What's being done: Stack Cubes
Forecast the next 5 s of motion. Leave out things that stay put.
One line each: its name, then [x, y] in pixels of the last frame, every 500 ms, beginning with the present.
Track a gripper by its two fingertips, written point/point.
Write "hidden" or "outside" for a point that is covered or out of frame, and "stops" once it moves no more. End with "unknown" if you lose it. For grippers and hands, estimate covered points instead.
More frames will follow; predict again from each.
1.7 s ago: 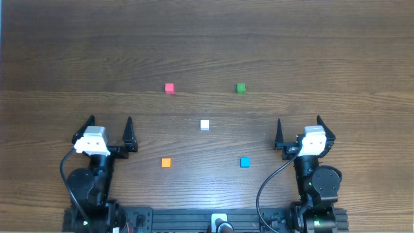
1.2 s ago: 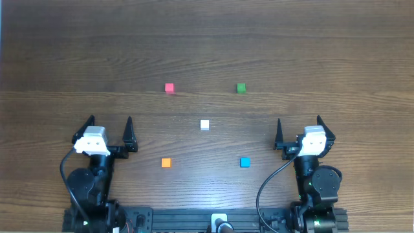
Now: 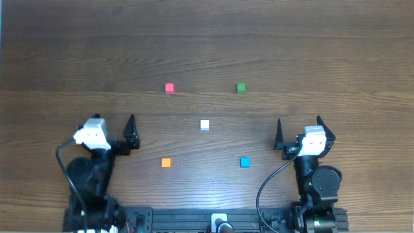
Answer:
left gripper: [98, 114]/[133, 114] [124, 98]/[157, 99] [150, 82]/[182, 84] [157, 84]/[185, 85] [162, 87]/[180, 88] [165, 87]/[176, 88] [165, 87]/[175, 88] [173, 85]/[184, 85] [210, 112]/[221, 113] [207, 115]/[218, 116] [204, 119]/[215, 119]

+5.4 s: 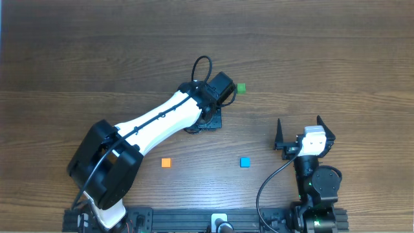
left gripper: [202, 122]/[213, 122] [202, 122]/[213, 122] [202, 122]/[213, 122] [200, 121]/[217, 121] [197, 118]/[223, 118] [176, 136]/[205, 135] [160, 158]/[188, 157] [159, 164]/[184, 163] [160, 165]/[180, 165] [162, 165]/[176, 165] [173, 154]/[185, 154]

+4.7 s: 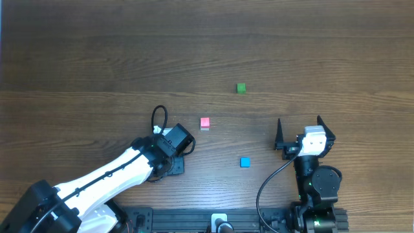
left gripper: [163, 165]/[175, 165] [180, 146]/[192, 146] [197, 127]/[209, 127] [203, 120]/[215, 120] [202, 120]/[214, 120] [202, 120]/[213, 120] [202, 120]/[213, 120] [197, 118]/[223, 118] [149, 48]/[181, 50] [80, 54]/[120, 46] [86, 101]/[122, 98]

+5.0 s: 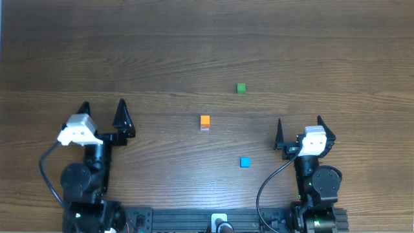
left gripper: [86, 101]/[122, 98] [92, 107]/[128, 106] [97, 112]/[133, 113] [100, 116]/[136, 117] stops
right gripper: [279, 118]/[318, 115] [279, 118]/[318, 115] [279, 118]/[318, 115] [278, 118]/[317, 114] [276, 117]/[315, 113] [267, 98]/[303, 96] [258, 79]/[291, 79] [222, 83]/[254, 83] [227, 84]/[253, 84] [232, 86]/[250, 86] [235, 87]/[247, 87]

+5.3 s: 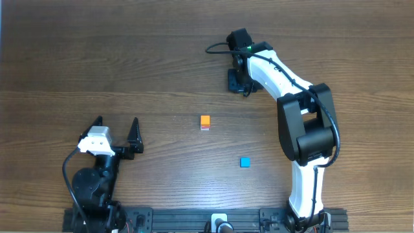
right gripper: [236, 87]/[246, 87] [233, 90]/[243, 90] [219, 101]/[230, 101] [206, 111]/[216, 111] [197, 118]/[208, 118] [198, 117]/[209, 117] [198, 117]/[209, 117] [197, 117]/[211, 117] [190, 120]/[215, 120] [196, 132]/[226, 132] [212, 148]/[241, 148]

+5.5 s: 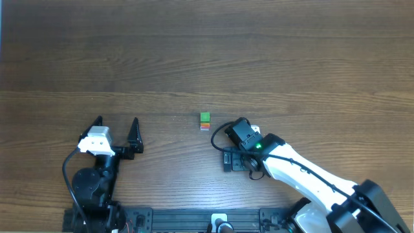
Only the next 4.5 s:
right gripper: [228, 164]/[256, 164] [237, 163]/[250, 163] [239, 163]/[250, 163] [238, 162]/[249, 162] [222, 134]/[233, 134] [199, 114]/[210, 114] stops

